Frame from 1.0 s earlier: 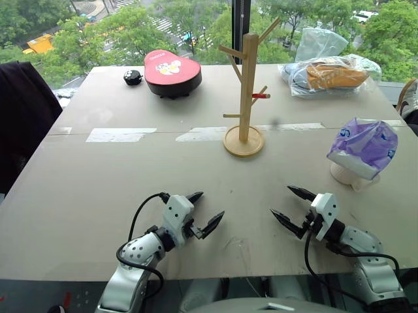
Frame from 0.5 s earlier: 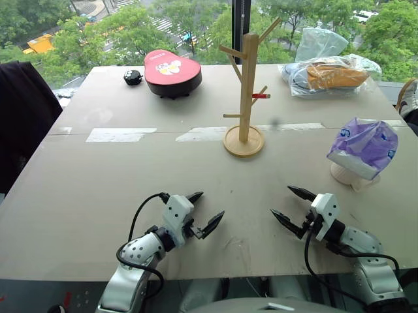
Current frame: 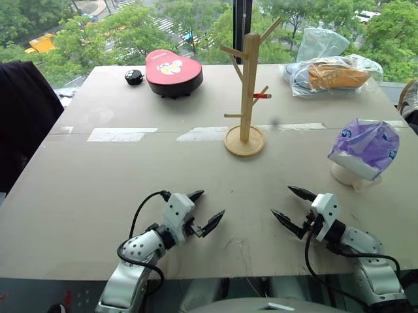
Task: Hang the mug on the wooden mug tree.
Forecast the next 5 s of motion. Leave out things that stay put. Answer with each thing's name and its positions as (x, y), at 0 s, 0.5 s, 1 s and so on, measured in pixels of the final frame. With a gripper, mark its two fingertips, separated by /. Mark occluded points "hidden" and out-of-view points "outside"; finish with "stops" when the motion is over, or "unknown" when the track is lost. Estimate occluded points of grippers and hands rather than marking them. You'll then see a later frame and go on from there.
purple tissue pack: (363, 148) (366, 148) (368, 147) (371, 146) (409, 149) (417, 205) (394, 212) (400, 214) (404, 214) (404, 214) (409, 214)
cream HOME mug: (361, 167) (361, 167) (361, 167) (361, 167) (361, 167) (361, 167) (361, 167) (362, 163) (356, 160) (356, 160) (344, 168)
left gripper: (204, 190)/(225, 210) (231, 175)/(247, 201) (258, 159)/(269, 192) (263, 155)/(274, 190) (268, 162)/(277, 199) (278, 167)/(284, 205) (273, 171)/(280, 208) (272, 168)/(280, 205) (271, 168)/(279, 204) stops
right gripper: (287, 186)/(271, 209) (323, 166)/(299, 189) (359, 145)/(326, 170) (365, 153)/(347, 165) outside outside (374, 201)/(344, 210) (389, 194)/(362, 198) (394, 185)/(368, 188) (379, 175)/(354, 180) (368, 175)/(361, 178)

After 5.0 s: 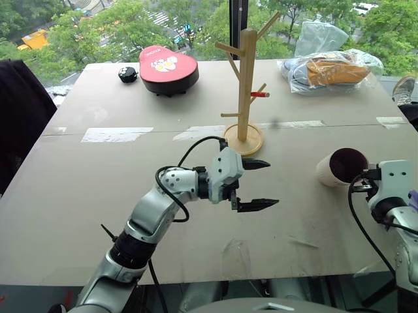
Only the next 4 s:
cream HOME mug: (344, 168) (317, 149) (291, 131) (270, 115) (259, 115) (252, 114) (248, 123) (254, 123) (251, 123)
left gripper: (270, 165)/(280, 201) (246, 146)/(263, 177) (223, 127)/(247, 152) (214, 123)/(242, 144) (210, 121)/(239, 142) (208, 121)/(238, 140) (205, 116)/(235, 135) (202, 144)/(228, 161) (197, 186)/(219, 202)
right gripper: (368, 175)/(361, 178) (341, 146)/(336, 151) (314, 118)/(310, 123) (291, 98)/(288, 104) (280, 96)/(276, 102) (271, 95)/(268, 100) (277, 79)/(266, 106) (297, 107)/(285, 130) (304, 161)/(291, 178)

